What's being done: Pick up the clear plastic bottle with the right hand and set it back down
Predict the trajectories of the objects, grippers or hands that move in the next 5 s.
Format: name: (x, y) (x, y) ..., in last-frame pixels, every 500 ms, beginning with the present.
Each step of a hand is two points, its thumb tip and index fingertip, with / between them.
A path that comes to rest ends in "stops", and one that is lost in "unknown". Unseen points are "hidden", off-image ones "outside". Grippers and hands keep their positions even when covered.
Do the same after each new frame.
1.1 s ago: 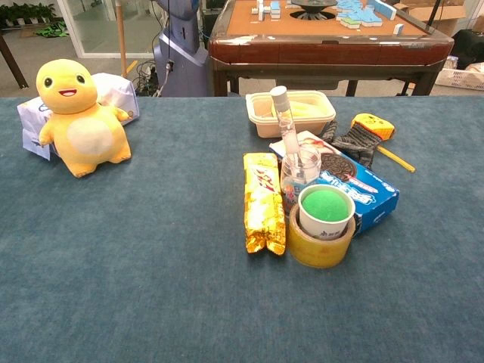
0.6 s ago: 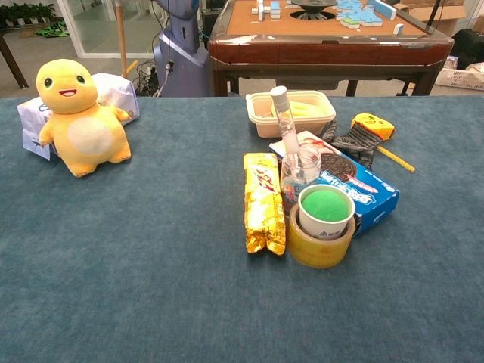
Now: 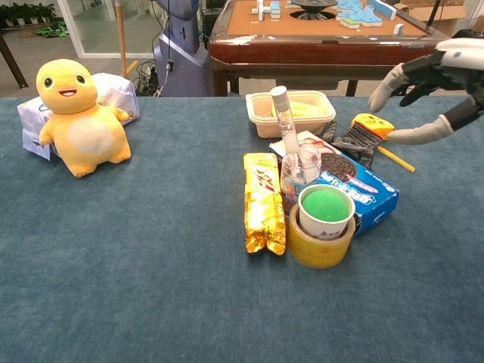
clear test tube with white stopper: (291, 144) (291, 144) (291, 144) (291, 142) (299, 128) (345, 91) (405, 66) (427, 68) (425, 78) (428, 79) (433, 79)
right robot hand: (388, 136)/(373, 109) (327, 143)/(317, 124) (300, 149)/(293, 131) (295, 149)/(289, 130) (304, 134)/(298, 120) (357, 83)/(345, 78) (418, 52)/(404, 48) (437, 58)/(423, 53) (435, 71)/(420, 66) (439, 73)/(423, 67) (442, 77)/(427, 70)

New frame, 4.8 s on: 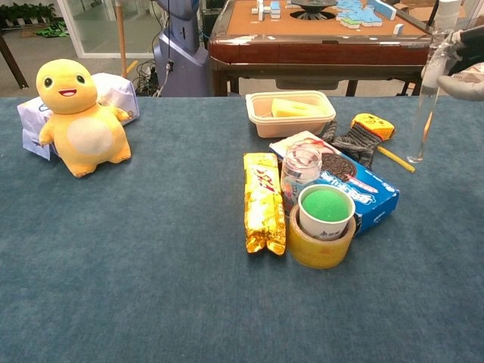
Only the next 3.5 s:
clear test tube with white stopper: (431, 80) (436, 77) (429, 75) (360, 64) (316, 75) (305, 106) (310, 133) (315, 149)
right robot hand: (439, 81)/(424, 73) (446, 71)/(430, 66) (439, 70)/(424, 64) (374, 46)/(360, 41) (325, 66)/(313, 62) (311, 107)/(304, 96) (310, 142)/(304, 118) (311, 163)/(305, 129)

